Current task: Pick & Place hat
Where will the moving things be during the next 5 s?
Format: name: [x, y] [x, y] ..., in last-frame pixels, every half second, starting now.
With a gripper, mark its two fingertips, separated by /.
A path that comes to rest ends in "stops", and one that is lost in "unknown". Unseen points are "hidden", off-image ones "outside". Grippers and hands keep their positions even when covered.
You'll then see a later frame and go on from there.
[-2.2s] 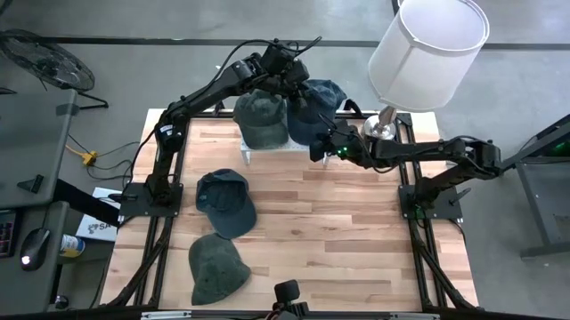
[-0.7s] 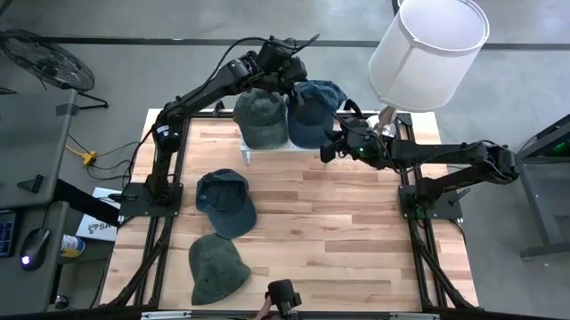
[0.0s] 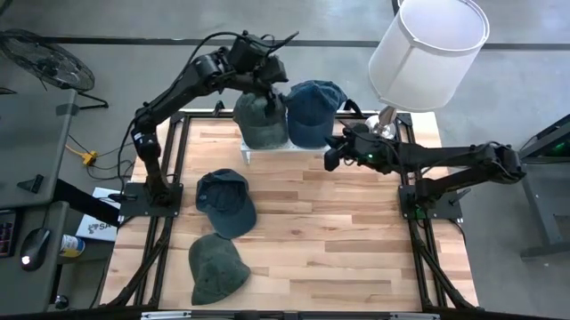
robot's left gripper: [289, 82]/[294, 100] [264, 122]/[270, 139] [256, 175]/[267, 189] [240, 240]/[250, 254] [230, 277]/[234, 296] [219, 294]/[223, 313] [212, 261]/[203, 277] [222, 269]/[207, 279] [224, 275]/[209, 284] [227, 272]/[212, 281] [222, 274]/[212, 281]
robot's right gripper: [324, 137]/[324, 137] [339, 152]/[339, 152] [347, 177]/[347, 177] [352, 192]/[352, 192] [356, 200]/[356, 200] [356, 200]/[356, 200] [351, 205]/[351, 205] [350, 219]/[350, 219] stops

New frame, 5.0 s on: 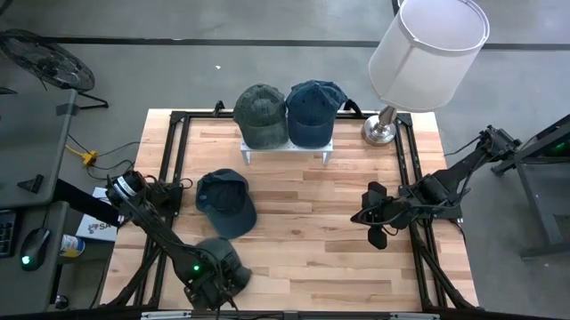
green baseball cap: [219, 271] [221, 276] [241, 287] [275, 271] [298, 220] [291, 161] [273, 122] [264, 111] stops
robot's left gripper: [222, 274]/[212, 281] [220, 281]/[219, 282] [243, 291]/[243, 291] [279, 277]/[279, 277] [301, 211]/[301, 211] [283, 146]/[283, 146] [269, 107]/[270, 107] [256, 95]/[256, 95] [259, 98]/[259, 98] stops

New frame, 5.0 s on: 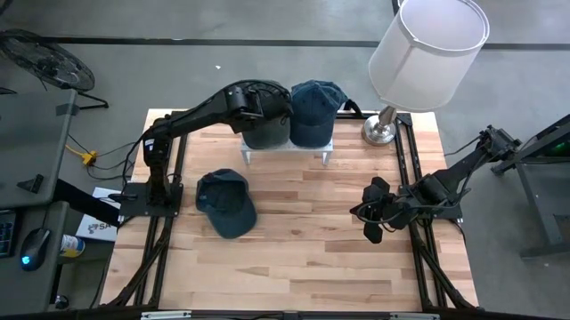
robot's left gripper: [259, 101]/[260, 100] [257, 99]/[259, 98] [258, 100]/[264, 97] [261, 103]/[268, 100] [267, 107]/[274, 105] [269, 111]/[277, 109] [271, 114]/[279, 113] [272, 116]/[280, 117] [271, 136]/[286, 142] [261, 162]/[275, 173] [244, 212]/[256, 224]
robot's right gripper: [350, 212]/[350, 212] [350, 212]/[350, 212] [350, 212]/[350, 212] [351, 214]/[351, 214] [351, 214]/[351, 214] [352, 216]/[352, 216] [352, 217]/[352, 217] [352, 218]/[352, 218] [355, 215]/[355, 215] [366, 207]/[366, 207] [368, 205]/[368, 205]

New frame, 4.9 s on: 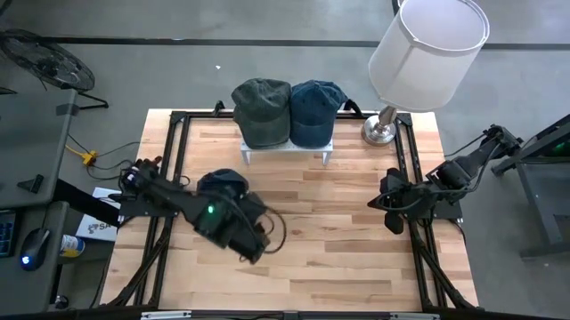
blue baseball cap: [226, 203] [226, 203] [226, 203] [226, 203] [226, 203] [248, 206] [285, 211] [323, 217] [335, 216] [339, 213] [340, 212]
robot's left gripper: [250, 206]/[261, 221] [238, 222]/[254, 223] [253, 205]/[268, 205] [250, 208]/[264, 208] [250, 210]/[259, 209] [253, 218]/[254, 218] [277, 246]/[278, 246] [304, 247]/[304, 247] [308, 248]/[308, 248] [314, 245]/[314, 245] [315, 246]/[315, 246]
robot's right gripper: [368, 205]/[368, 205] [368, 204]/[368, 204] [368, 204]/[368, 204] [367, 204]/[367, 204] [368, 204]/[368, 204] [368, 204]/[368, 204] [368, 206]/[368, 206] [366, 217]/[366, 217] [378, 222]/[378, 222] stops

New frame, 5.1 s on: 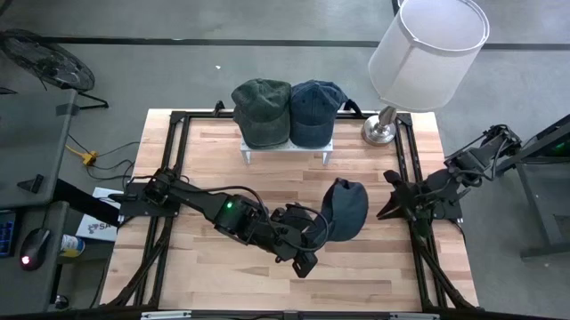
blue baseball cap: [340, 212] [341, 211] [345, 209] [349, 205] [353, 196] [363, 186] [363, 185] [363, 184] stops
robot's left gripper: [315, 246]/[315, 246] [316, 245]/[316, 245] [322, 243]/[322, 243] [324, 241]/[325, 241] [327, 234]/[327, 234] [337, 226]/[337, 226] stops
robot's right gripper: [378, 219]/[377, 218] [387, 220]/[380, 209] [390, 217]/[384, 205] [389, 214]/[383, 202] [389, 209]/[385, 198] [392, 203]/[388, 192] [387, 185]/[384, 171] [387, 175]/[387, 160] [388, 181]/[387, 165] [381, 188]/[380, 165] [375, 180]/[376, 161]

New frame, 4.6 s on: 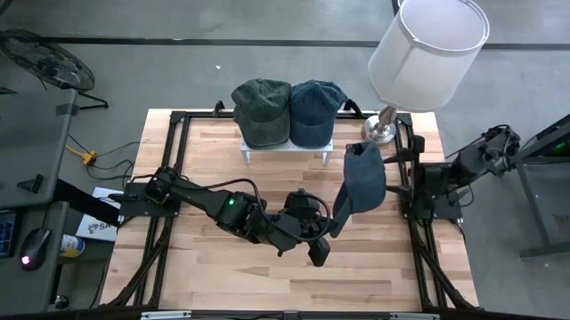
blue baseball cap: [361, 184] [359, 182] [358, 183] [357, 184] [354, 184] [351, 185] [347, 186] [341, 188] [342, 185] [339, 192] [337, 193]
robot's left gripper: [338, 223]/[338, 223] [337, 223]/[337, 223] [337, 223]/[337, 223] [337, 224]/[337, 224] [335, 218]/[338, 223] [333, 184]/[337, 192] [344, 171]/[346, 180] [343, 160]/[343, 181] [345, 167]/[340, 188] [349, 168]/[343, 189] [348, 176]/[345, 186]
robot's right gripper: [378, 187]/[378, 165] [374, 179]/[376, 161] [374, 173]/[375, 163] [374, 172]/[374, 168] [375, 174]/[375, 170] [373, 182]/[373, 179] [363, 181]/[363, 177] [359, 178]/[359, 175] [354, 182]/[355, 178] stops

